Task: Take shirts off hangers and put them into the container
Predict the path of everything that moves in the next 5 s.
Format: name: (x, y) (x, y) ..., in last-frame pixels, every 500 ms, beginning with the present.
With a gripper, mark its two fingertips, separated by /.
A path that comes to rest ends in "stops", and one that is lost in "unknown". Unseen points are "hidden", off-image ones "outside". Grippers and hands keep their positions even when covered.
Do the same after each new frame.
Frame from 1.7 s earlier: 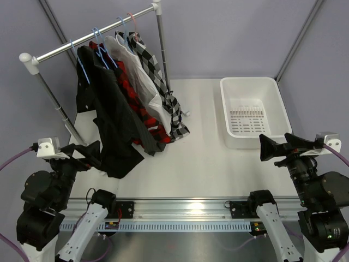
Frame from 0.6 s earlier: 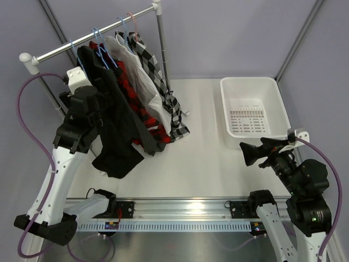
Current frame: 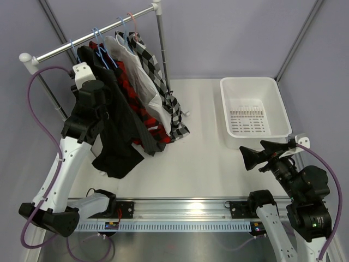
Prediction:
black shirt: (106, 123) (103, 121) (102, 121) (108, 131) (114, 134) (115, 127) (116, 119) (133, 114) (153, 121) (159, 108) (171, 139)
blue wire hanger: (84, 71) (70, 68) (62, 70) (83, 93) (110, 96) (116, 86) (122, 77) (138, 74) (161, 81) (162, 65) (171, 91)
dark grey pinstriped shirt: (122, 104) (122, 104) (121, 104) (121, 104) (126, 105) (128, 103) stops
blue wire hanger: (105, 63) (105, 63) (105, 63) (106, 64) (110, 63) (112, 62) (115, 61) stops
robot's left gripper: (87, 96)/(97, 91) (90, 94)/(91, 94) (74, 93)/(75, 92) (89, 118)/(90, 117) (112, 128)/(113, 128) (115, 118)/(116, 118) (112, 110)/(112, 110) (117, 105)/(117, 106) (146, 108)/(146, 109) (122, 95)/(121, 97) (152, 100)/(152, 101)
robot's right gripper: (242, 146)/(261, 140) (242, 146)/(262, 140) (242, 146)/(261, 141) (242, 146)/(261, 141) (234, 140)/(252, 136) (233, 136)/(251, 132) (231, 135)/(249, 130) (232, 133)/(250, 129) (237, 132)/(256, 127) (239, 130)/(259, 126) (242, 133)/(262, 128)

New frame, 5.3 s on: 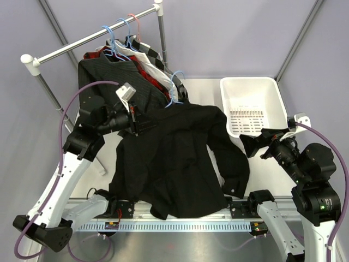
black shirt: (179, 159) (182, 164) (183, 165) (183, 165) (183, 165) (183, 165) (183, 165) (183, 165) (186, 165) (195, 164) (195, 165)
blue wire hanger: (177, 109) (195, 114) (194, 113) (193, 114) (194, 114) (195, 115) (195, 116) (199, 119) (211, 127) (218, 131) (216, 131)
robot's left gripper: (159, 121)/(159, 121) (181, 127)/(181, 128) (179, 123)/(179, 124) (177, 125)/(178, 126) (176, 125)/(177, 126) (170, 115)/(180, 124) (173, 115)/(182, 123) (175, 120)/(176, 120) (158, 125)/(158, 125) (147, 136)/(147, 136) (143, 128)/(143, 128)
robot's right gripper: (241, 134)/(261, 128) (228, 114)/(245, 109) (199, 107)/(214, 101) (187, 98)/(199, 95) (187, 98)/(187, 98) (191, 99)/(191, 99) (191, 100)/(191, 100) (193, 101)/(193, 101) (212, 107)/(212, 107) (224, 112)/(224, 112) (219, 112)/(219, 112)

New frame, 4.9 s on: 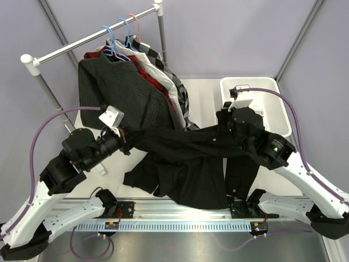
black shirt: (194, 165) (197, 167) (200, 169) stops
blue wire hanger: (216, 131) (214, 131) (212, 131) (205, 134) (199, 133) (197, 132) (187, 129) (154, 113) (113, 94) (86, 87) (80, 87)
robot's left gripper: (143, 130)/(143, 130) (145, 140)/(145, 140) (149, 143)/(158, 150) (140, 128)/(152, 145) (161, 135)/(169, 146) (164, 144)/(165, 145) (154, 147)/(154, 147) (133, 143)/(133, 143) (94, 134)/(94, 134) (75, 130)/(75, 130) (74, 131)/(74, 131)
robot's right gripper: (219, 112)/(219, 112) (225, 105)/(225, 105) (223, 106)/(223, 106) (206, 113)/(206, 113) (198, 111)/(198, 111) (196, 109)/(196, 109) (190, 116)/(206, 107) (207, 124)/(223, 111) (205, 127)/(223, 115) (205, 127)/(222, 117) (203, 130)/(220, 119)

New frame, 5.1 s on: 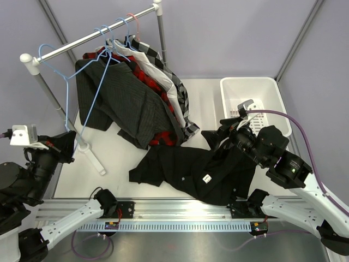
black shirt: (201, 172) (201, 172) (201, 172) (201, 172) (201, 172) (201, 172) (201, 172) (200, 172) (200, 173) (205, 167) (237, 114)
blue wire hanger: (80, 87) (68, 89) (73, 84) (79, 79) (76, 77) (79, 82) (85, 86) (88, 86) (88, 86) (87, 84) (86, 83)
robot's left gripper: (73, 131)/(73, 131) (63, 135)/(63, 135) (63, 134)/(63, 134) (83, 116)/(83, 116) (84, 113)/(84, 113) (86, 120)/(94, 117) (80, 117)/(106, 112) (104, 107)/(127, 112) (111, 114)/(132, 122) stops
robot's right gripper: (202, 131)/(220, 120) (203, 132)/(220, 121) (202, 133)/(220, 122) (201, 135)/(219, 124) (205, 137)/(222, 127) (205, 140)/(222, 131) (195, 149)/(212, 141) (189, 165)/(206, 159) (191, 171)/(201, 168) (203, 157)/(203, 157) (262, 60)/(262, 60)

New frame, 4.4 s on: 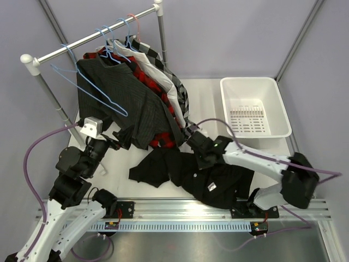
black shirt: (201, 175) (233, 122) (265, 69) (254, 96) (246, 114) (244, 117) (244, 117) (244, 117) (244, 117) (245, 114) (247, 111)
robot's right gripper: (202, 165)/(202, 165) (254, 72)/(254, 72) (316, 3)/(316, 3) (281, 54)/(281, 54) (260, 101)/(260, 101) (253, 96)/(270, 102) (239, 126)/(255, 133) (227, 142)/(240, 148) (225, 141)/(234, 144) (229, 142)/(229, 142) (243, 104)/(243, 104)

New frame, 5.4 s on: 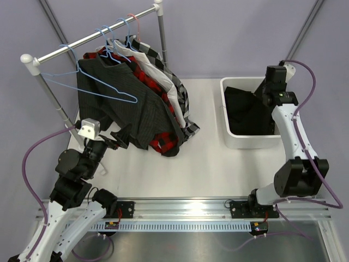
dark grey pinstriped shirt: (127, 102) (127, 102) (127, 102) (127, 102) (127, 102) (126, 102) (125, 103) (124, 102) (122, 104) (125, 96) (136, 110)
blue wire hanger: (110, 61) (110, 61) (110, 61) (110, 61) (110, 61) (109, 62) (108, 63) (107, 63) (104, 66) (110, 58) (123, 82)
robot's left gripper: (108, 116)/(130, 123) (107, 116)/(130, 123) (107, 116)/(130, 123) (101, 121)/(124, 122) (96, 128)/(118, 126) stops
robot's right gripper: (261, 93)/(261, 93) (253, 122)/(254, 122) (251, 86)/(269, 92) (196, 85)/(213, 77) (142, 96)/(154, 82) (132, 94)/(141, 82) (130, 89)/(133, 86) (124, 88)/(128, 84) (127, 84)/(127, 84) (136, 77)/(136, 77) (150, 99)/(150, 98)

